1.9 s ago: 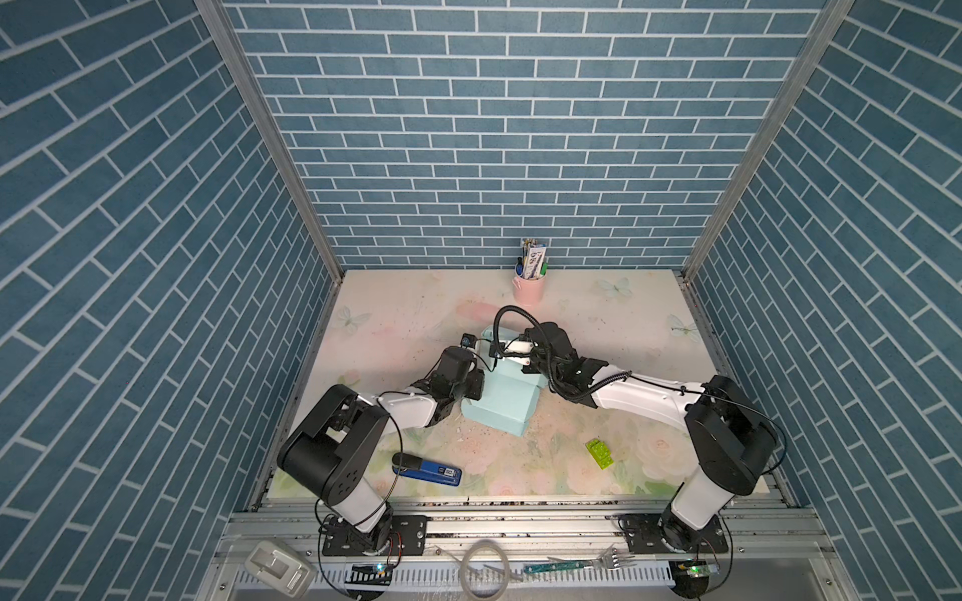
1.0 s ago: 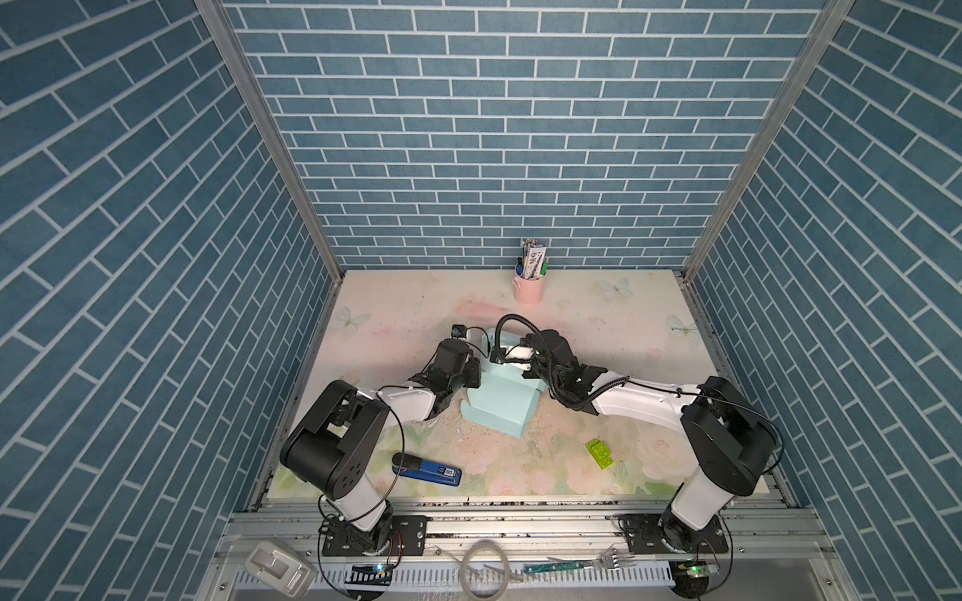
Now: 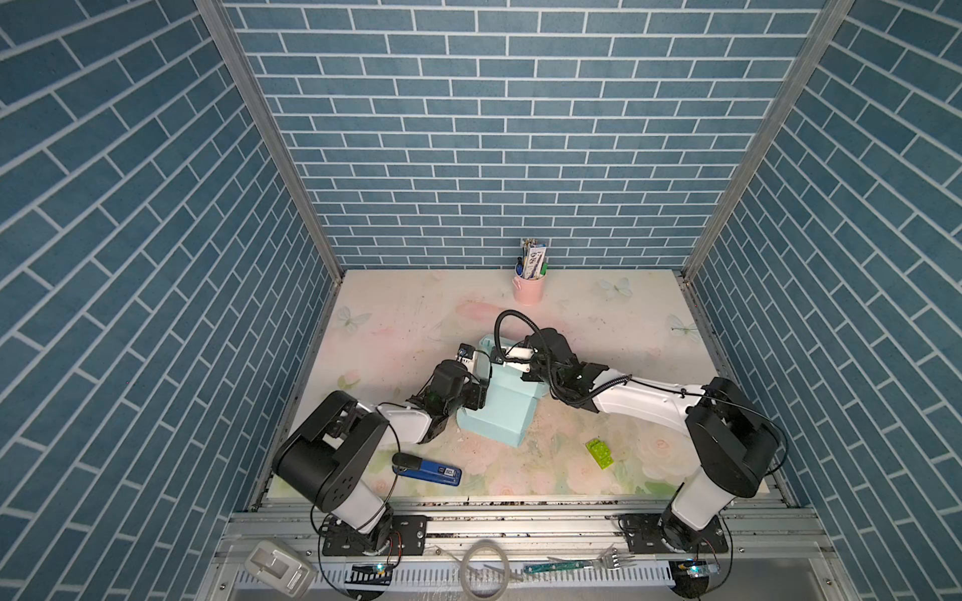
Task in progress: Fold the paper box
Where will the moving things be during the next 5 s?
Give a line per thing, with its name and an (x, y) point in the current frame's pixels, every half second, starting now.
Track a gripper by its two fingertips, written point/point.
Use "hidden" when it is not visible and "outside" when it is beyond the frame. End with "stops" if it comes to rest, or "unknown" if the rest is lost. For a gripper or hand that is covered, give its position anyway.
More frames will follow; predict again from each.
robot's left gripper: (466, 375)/(488, 382) (458, 369)/(482, 373) (455, 368)/(478, 372) (448, 368)/(470, 370) (461, 360)/(481, 365) (478, 356)/(494, 363) (453, 349)/(471, 353) (447, 348)/(466, 348) (462, 350)/(479, 352) (467, 357)/(485, 360) (477, 356)/(493, 360)

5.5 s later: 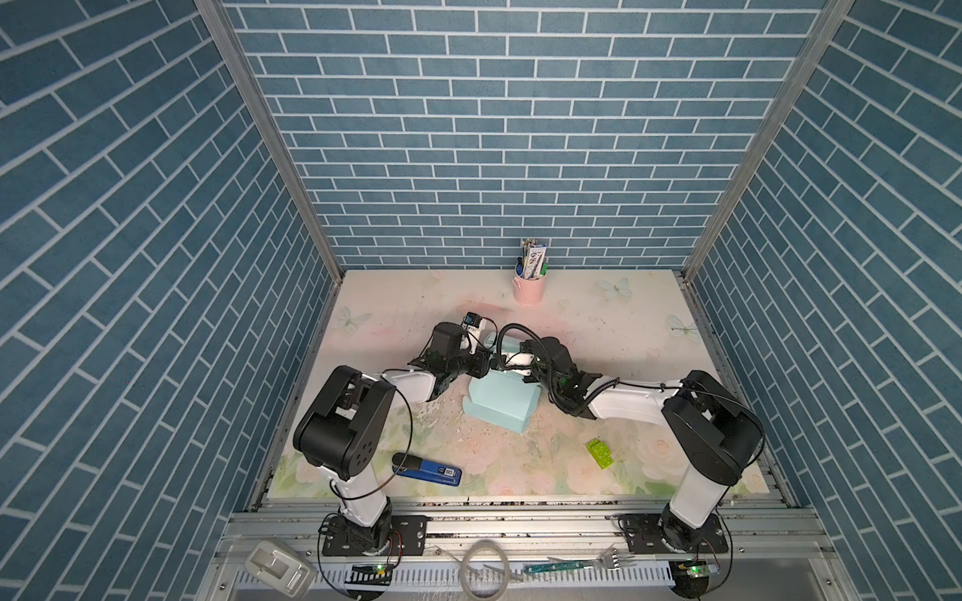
robot's left gripper: (483, 350)/(496, 355) (486, 344)/(494, 347) (486, 346)/(488, 347) (481, 346)/(483, 346) (474, 346)/(475, 346) (468, 349)/(469, 349) (472, 355)/(473, 355) stops
robot's right gripper: (521, 345)/(521, 344) (521, 343)/(521, 342) (521, 343)/(521, 342) (516, 343)/(523, 329) (527, 337)/(545, 321) (565, 342)/(581, 338) (550, 352)/(559, 349) (543, 358)/(551, 354) (527, 368)/(534, 363) stops

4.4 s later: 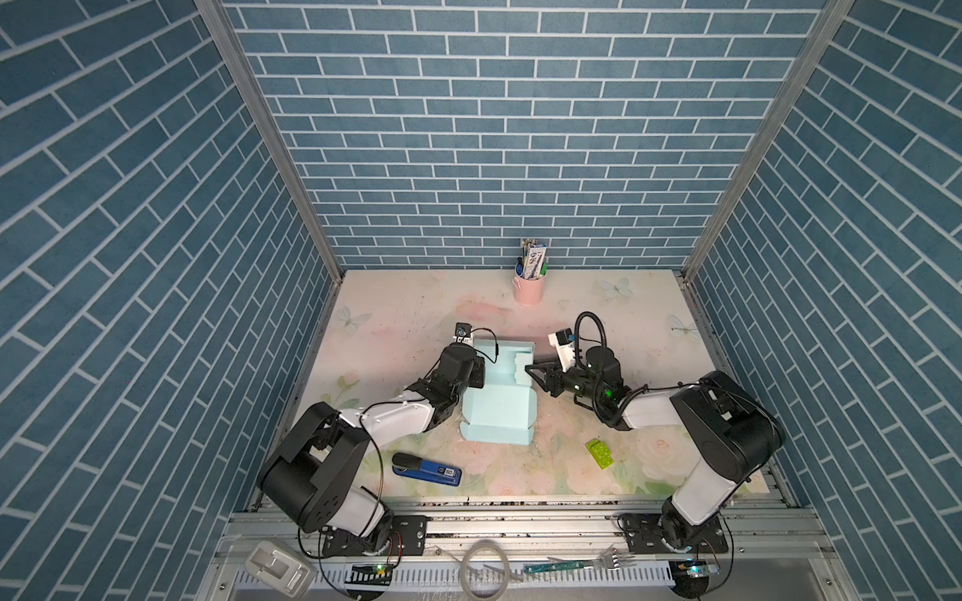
mint green paper box: (499, 394) (505, 389) (513, 388) (512, 390) (511, 393) (510, 395) (512, 395) (514, 395) (523, 403) (532, 410) (534, 410)
robot's left gripper: (474, 356)/(476, 356) (475, 356)/(476, 357) (477, 358)/(478, 358) (479, 357)/(480, 357) (479, 360)/(480, 360) (475, 362)/(476, 362) (475, 362)/(476, 362) (479, 360)/(481, 360) (498, 371)/(499, 371) (507, 376)/(509, 376) (504, 375)/(506, 376)
robot's right gripper: (525, 368)/(533, 363) (531, 362)/(535, 360) (537, 355)/(538, 354) (541, 352)/(542, 352) (540, 359)/(541, 359) (532, 366)/(548, 363) (536, 359)/(551, 356) (548, 360)/(562, 358) (566, 362)/(579, 363) (566, 365)/(578, 366) (567, 377)/(579, 378)

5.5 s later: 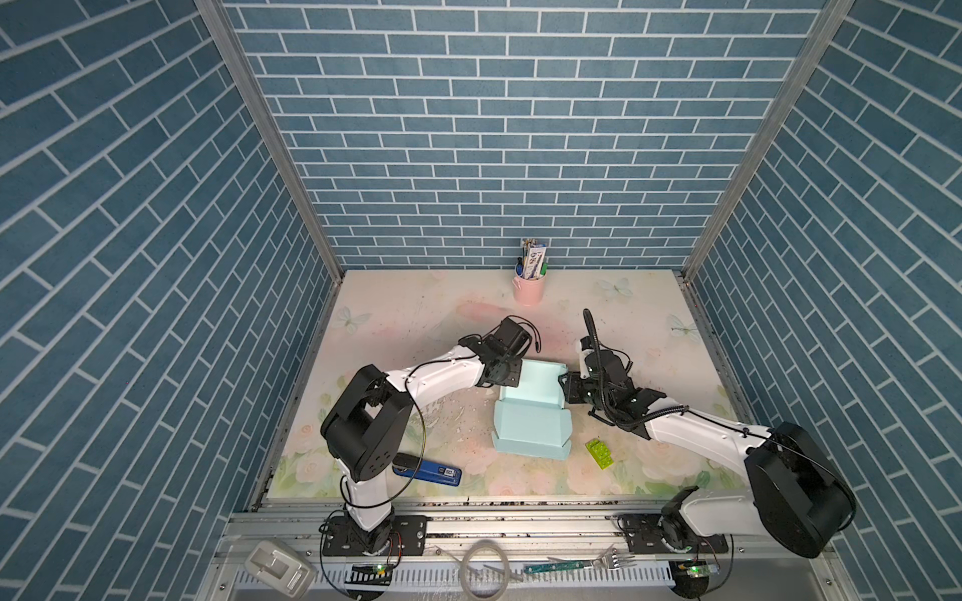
robot's left gripper: (505, 373)/(506, 373) (504, 373)/(506, 373) (499, 373)/(506, 374) (502, 369)/(505, 370) (498, 368)/(500, 368) (493, 364)/(500, 365) (492, 366)/(517, 368) (482, 376)/(506, 378) (476, 360)/(502, 364) (487, 366)/(508, 375) (500, 375)/(514, 384)
robot's right gripper: (559, 378)/(569, 379) (560, 381)/(564, 381) (561, 380)/(562, 380) (560, 378)/(562, 378) (559, 378)/(560, 378) (560, 373)/(561, 373) (561, 374)/(562, 374) (556, 379)/(557, 379) (548, 378)/(549, 378) (544, 386)/(545, 386) (545, 390)/(546, 389)

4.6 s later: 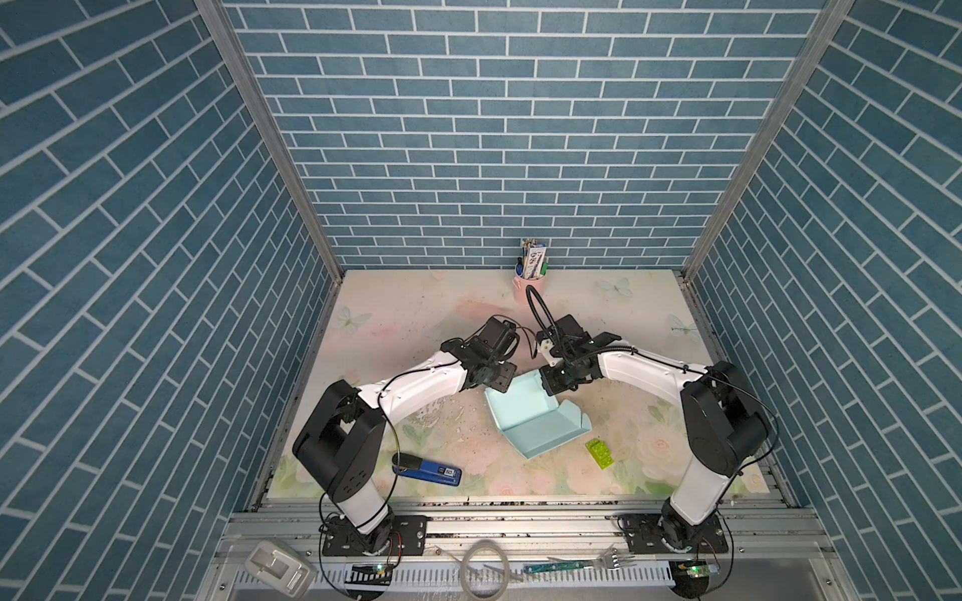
mint green paper box: (535, 413) (537, 415) (539, 416) (543, 413) (547, 401) (544, 396) (540, 388) (538, 383) (538, 382) (538, 379) (535, 367)
robot's left gripper: (488, 367)/(508, 376) (500, 376)/(514, 386) (500, 388)/(508, 394) (504, 392)/(504, 392) (503, 393)/(504, 393) (499, 391)/(499, 391) (493, 391)/(493, 391) (494, 390)/(494, 390) (494, 390)/(494, 390) (492, 388)/(496, 389) (477, 379)/(502, 383)
robot's right gripper: (544, 386)/(545, 386) (545, 390)/(546, 389) (545, 389)/(546, 388) (544, 386)/(545, 385) (535, 373)/(546, 368) (553, 339)/(568, 336) (584, 352)/(602, 353) (579, 356)/(597, 361) (559, 364)/(574, 367) (567, 362)/(568, 362) (561, 346)/(562, 346)

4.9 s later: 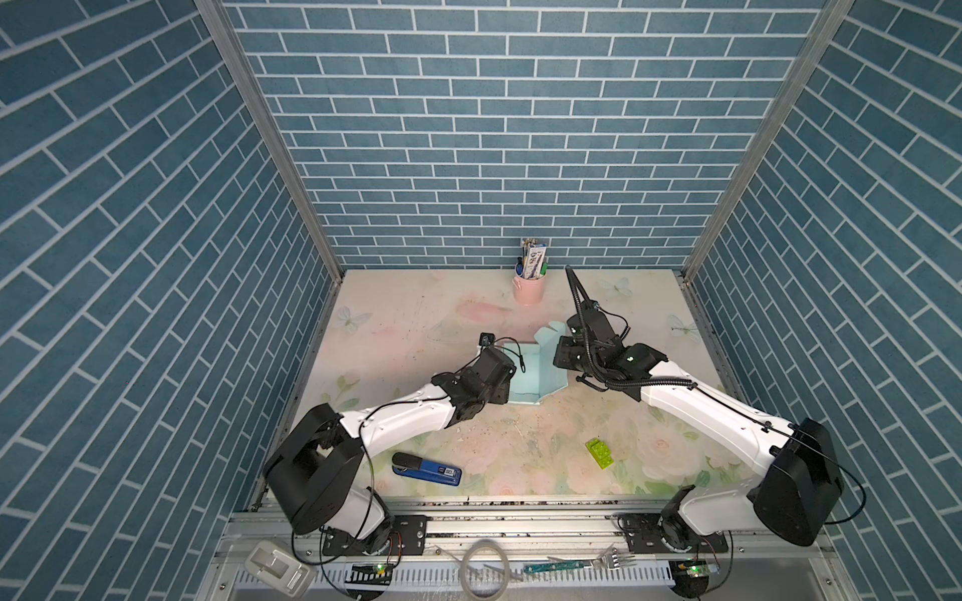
robot's left gripper: (480, 377)/(504, 380) (503, 409)/(527, 427) (577, 431)/(595, 459) (591, 439)/(607, 466) (601, 441)/(615, 460) (601, 446)/(609, 457) (597, 445)/(606, 457) (576, 448)/(585, 460) (531, 423)/(541, 433) (508, 396)/(519, 403) (519, 388)/(530, 396)

